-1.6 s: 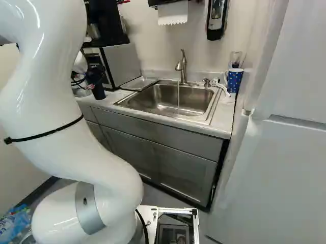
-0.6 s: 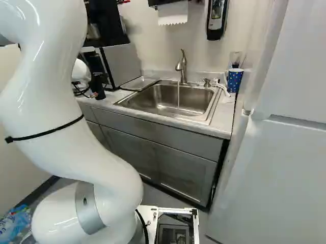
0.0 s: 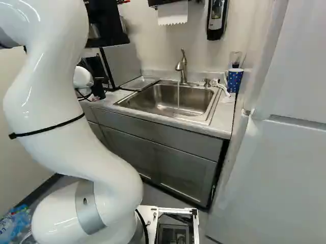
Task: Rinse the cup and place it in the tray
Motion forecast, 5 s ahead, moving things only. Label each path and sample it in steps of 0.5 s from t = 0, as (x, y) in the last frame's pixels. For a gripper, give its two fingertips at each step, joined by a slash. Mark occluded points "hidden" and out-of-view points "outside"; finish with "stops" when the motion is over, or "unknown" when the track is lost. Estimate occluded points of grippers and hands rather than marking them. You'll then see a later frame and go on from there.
dark blue cup: (97, 85) (97, 85) (97, 85) (97, 85) (96, 85) (96, 85) (96, 85) (97, 84) (97, 83) (103, 82) (108, 80)
black robot gripper: (86, 82)/(106, 80) (85, 85)/(106, 83) (85, 88)/(105, 86) (86, 88)/(105, 87) (88, 88)/(104, 87) (89, 88)/(102, 88) (90, 88)/(101, 88) (91, 87)/(102, 87) (92, 85)/(103, 85) (97, 82)/(109, 82) (102, 78)/(114, 78)

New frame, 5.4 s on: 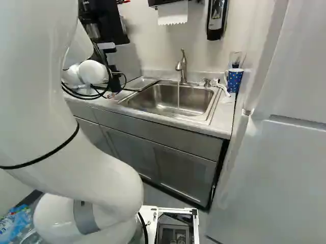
dark blue cup: (113, 79) (120, 78) (128, 78) (136, 78) (145, 81) (153, 84) (161, 85) (169, 87) (176, 88) stops
black robot gripper: (107, 77)/(120, 77) (114, 76)/(127, 76) (122, 76)/(135, 76) (130, 76)/(143, 76) (139, 79)/(151, 79) (147, 81)/(160, 81) (155, 82)/(168, 82) (163, 82)/(176, 83) (170, 83)/(182, 84) (170, 85)/(182, 86) (171, 87)/(183, 87)

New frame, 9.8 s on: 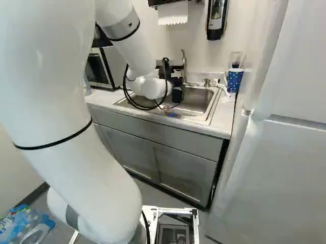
dark blue cup: (177, 89) (177, 89) (177, 89) (176, 89) (170, 88) (163, 83) (159, 78) (156, 73) (154, 69) (149, 64) (147, 64)
black robot gripper: (171, 87)/(183, 87) (171, 87)/(183, 87) (171, 87)/(183, 87) (170, 87)/(182, 87) (164, 85)/(177, 86) (157, 80)/(170, 81) (153, 75)/(166, 75) (150, 70)/(163, 71) (148, 65)/(161, 66) (143, 61)/(156, 62) (141, 61)/(154, 62)

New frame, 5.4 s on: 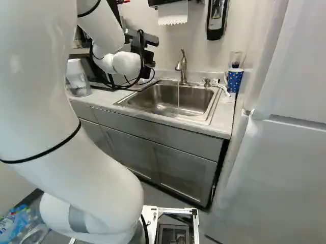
black robot gripper: (141, 60)/(153, 64) (142, 59)/(152, 66) (143, 57)/(152, 67) (144, 56)/(150, 68) (146, 56)/(149, 69) (147, 56)/(147, 69) (149, 56)/(146, 69) (150, 57)/(145, 69) (149, 57)/(145, 69) (148, 56)/(146, 69) (146, 56)/(148, 69)

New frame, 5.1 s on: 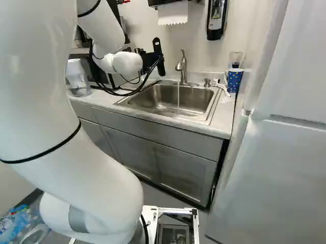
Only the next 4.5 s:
dark blue cup: (147, 63) (147, 63) (146, 63) (146, 64) (146, 64) (146, 64) (146, 64) (145, 64) (142, 65) (139, 66)
black robot gripper: (146, 56)/(148, 69) (145, 56)/(150, 68) (143, 57)/(151, 67) (142, 58)/(153, 66) (141, 60)/(153, 64) (140, 61)/(154, 62) (140, 62)/(153, 61) (139, 62)/(152, 61) (136, 63)/(149, 63) (133, 65)/(146, 64)

